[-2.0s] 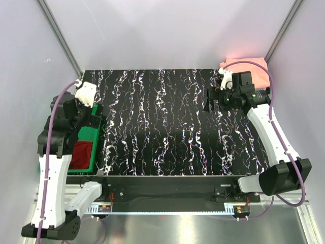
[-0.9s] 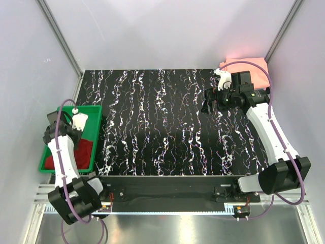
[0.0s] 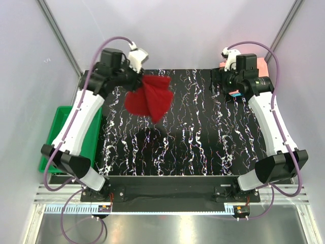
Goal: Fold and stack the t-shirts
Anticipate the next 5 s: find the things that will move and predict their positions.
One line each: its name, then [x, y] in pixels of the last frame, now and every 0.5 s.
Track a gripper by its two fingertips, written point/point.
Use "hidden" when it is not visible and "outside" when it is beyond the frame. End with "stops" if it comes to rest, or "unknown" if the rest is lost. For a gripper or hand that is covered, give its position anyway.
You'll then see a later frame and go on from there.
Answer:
red t-shirt: [150, 98] [167, 133] [167, 133] [167, 133] [167, 133] [167, 133] [167, 133] [167, 133] [166, 132] [165, 127] [172, 121]
robot's left gripper: [136, 80]/[141, 84] [122, 96]/[137, 101] [116, 100]/[130, 104] [107, 98]/[123, 102] [106, 98]/[122, 101] [105, 97]/[121, 100] [105, 93]/[121, 95] [102, 94]/[118, 96] [100, 95]/[116, 97] [95, 95]/[113, 96] [122, 105]/[133, 111]
robot's right gripper: [210, 88]/[227, 84] [183, 132]/[188, 118] [175, 154]/[174, 142] [172, 152]/[172, 149] [173, 148]/[173, 148] [164, 98]/[164, 97] [173, 151]/[171, 139] [170, 158]/[168, 149] [167, 145]/[167, 145] [157, 85]/[157, 85] [197, 69]/[197, 69]

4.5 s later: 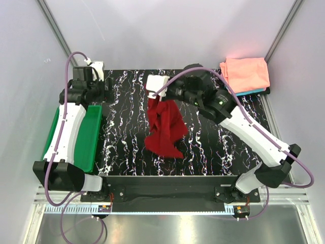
red t-shirt: [165, 127] [172, 120] [186, 124] [188, 122] [188, 122] [188, 120] [188, 104] [206, 110] stops
robot's left gripper: [96, 95]/[113, 96] [124, 107]/[135, 114] [145, 130]/[151, 138] [150, 139]/[152, 142] [149, 143]/[151, 146] [149, 143]/[149, 143] [135, 96]/[135, 96] [141, 110]/[146, 117] [165, 101]/[170, 103] [172, 106]/[176, 107] [178, 112]/[181, 112]
robot's right gripper: [158, 81]/[158, 81] [201, 74]/[201, 74] [215, 94]/[215, 94] [217, 88]/[217, 88] [214, 89]/[214, 89] [215, 88]/[215, 88] [223, 67]/[223, 67] [223, 89]/[223, 89] [222, 94]/[222, 94] [222, 96]/[222, 96] [221, 96]/[221, 96]

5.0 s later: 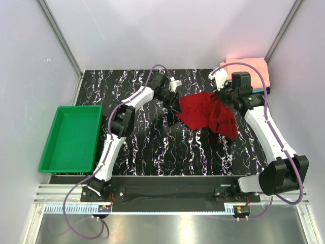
red t-shirt: [206, 112] [207, 112] [188, 94] [186, 110] [182, 127] [180, 135] [180, 135] [180, 135] [180, 135] [176, 131] [170, 124]
robot's left gripper: [178, 112]/[181, 112] [178, 116]/[178, 116] [153, 71]/[153, 71] [146, 124]/[148, 128] [135, 129]/[138, 132] [138, 126]/[140, 130] [140, 134]/[142, 136] [140, 134]/[143, 138] [141, 136]/[141, 136] [138, 111]/[138, 111] [130, 95]/[130, 95]
robot's right gripper: [221, 96]/[221, 96] [221, 94]/[221, 94] [223, 66]/[223, 66] [220, 95]/[220, 95] [215, 108]/[215, 108] [214, 108]/[214, 108] [214, 107]/[214, 107] [214, 107]/[214, 107] [213, 107]/[213, 107] [216, 103]/[216, 103] [221, 90]/[221, 90]

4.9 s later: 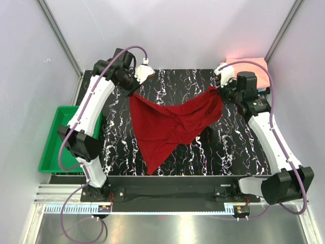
red t-shirt: [170, 124] [170, 128] [176, 125] [178, 121] [180, 118] [181, 117] [181, 117] [181, 117] [184, 108] [173, 89] [178, 79]
robot's left gripper: [131, 95]/[131, 95] [122, 105]/[122, 105] [128, 99]/[128, 99] [132, 101]/[132, 101] [135, 102]/[135, 102] [135, 103]/[135, 103] [135, 103]/[135, 103] [136, 103]/[136, 103] [135, 89]/[135, 89] [110, 41]/[110, 41] [71, 37]/[71, 37]
robot's right gripper: [220, 92]/[220, 92] [224, 104]/[224, 104] [232, 96]/[232, 96] [224, 92]/[235, 88] [192, 127]/[194, 122] [194, 127]/[195, 122] [198, 126]/[199, 123] [202, 121]/[203, 120] [207, 81]/[207, 81] [238, 34]/[238, 34] [290, 29]/[290, 29]

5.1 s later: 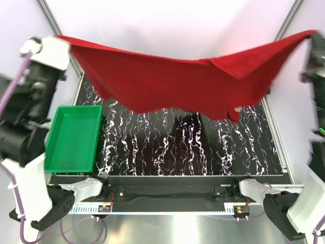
red t-shirt: [183, 78] [178, 124] [175, 153] [175, 147] [173, 131] [172, 126] [172, 125] [172, 122] [171, 118] stops
robot's left gripper: [57, 36]/[57, 36] [66, 42]/[66, 42] [122, 101]/[122, 101] [129, 95]/[129, 95] [125, 87]/[125, 87] [122, 82]/[122, 82] [121, 84]/[121, 84] [119, 79]/[119, 79] [118, 78]/[118, 78] [120, 84]/[120, 84] [116, 80]/[116, 80]
robot's right gripper: [316, 27]/[316, 27] [313, 20]/[313, 20] [227, 72]/[227, 72] [210, 81]/[210, 81] [208, 64]/[208, 64] [208, 64]/[208, 64] [209, 70]/[209, 70] [211, 56]/[211, 56] [208, 62]/[208, 62] [211, 66]/[211, 66] [214, 69]/[214, 69]

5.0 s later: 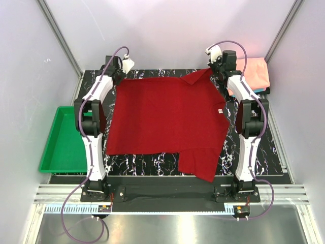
red t-shirt: [171, 118] [170, 120] [170, 122] [170, 127] [170, 130] stops
robot's left gripper: [116, 80]/[116, 80] [112, 84]/[112, 84] [112, 84]/[112, 84] [111, 93]/[111, 93] [107, 98]/[114, 103] [119, 97]/[125, 101] [122, 115]/[127, 117] [124, 118]/[128, 120] [124, 118]/[129, 119] [124, 116]/[129, 117] [124, 115]/[128, 117]
robot's right gripper: [214, 69]/[214, 69] [217, 70]/[217, 70] [221, 76]/[221, 76] [224, 89]/[224, 89] [213, 99]/[223, 93] [188, 120]/[191, 115] [186, 125]/[188, 122] [187, 124]/[189, 121] [189, 122]/[189, 122] [188, 121]/[188, 121] [181, 127]/[182, 124]

